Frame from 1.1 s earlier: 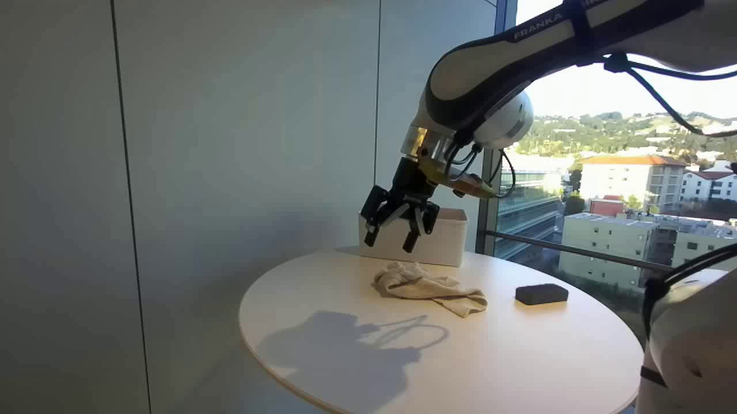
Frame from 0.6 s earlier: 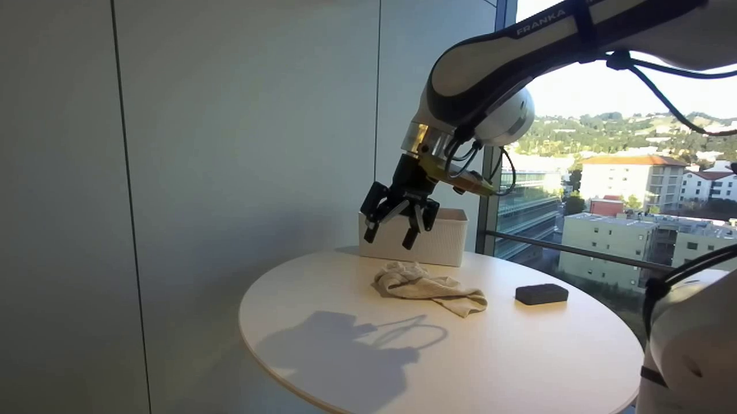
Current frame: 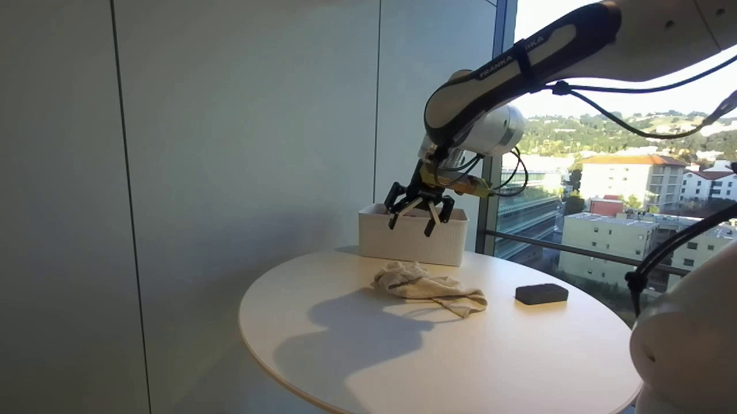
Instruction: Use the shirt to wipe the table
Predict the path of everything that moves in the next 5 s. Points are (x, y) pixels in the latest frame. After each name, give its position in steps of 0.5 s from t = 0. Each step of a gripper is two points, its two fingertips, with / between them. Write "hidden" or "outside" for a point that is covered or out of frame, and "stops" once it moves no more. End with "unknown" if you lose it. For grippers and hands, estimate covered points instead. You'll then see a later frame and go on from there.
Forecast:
beige crumpled shirt: (427, 287) (427, 287) (428, 287) (429, 287) (430, 288) (434, 292) (442, 305) (460, 310) (468, 306) (439, 296) (419, 288)
gripper: (425, 235)/(391, 228) (431, 247)/(401, 243) (432, 272)/(402, 270) (415, 275)/(399, 273) (417, 280)/(411, 280) (419, 286)/(413, 285) (435, 296)/(429, 294) (460, 297)/(453, 297) (466, 303)/(459, 303) (421, 284)/(415, 284) (393, 269)/(387, 268)

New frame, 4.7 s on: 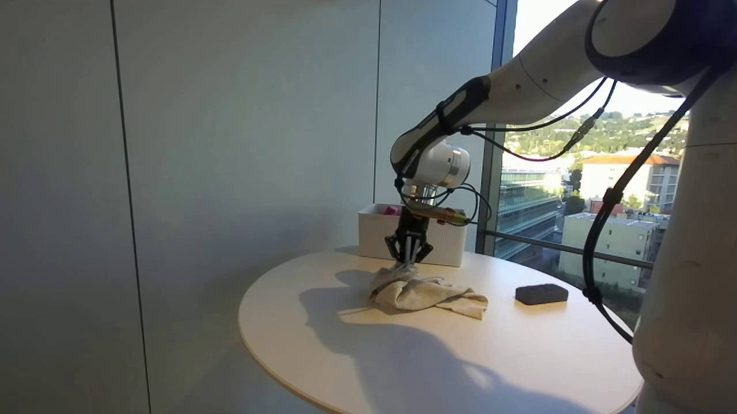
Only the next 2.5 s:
beige crumpled shirt: (425, 292) (416, 286) (422, 285) (444, 289) (451, 291) (451, 290)
gripper: (407, 278)/(401, 277) (390, 269)/(384, 269) (405, 276)/(399, 275) (440, 279)/(434, 278) (444, 261)/(438, 261) (447, 259)/(441, 259)

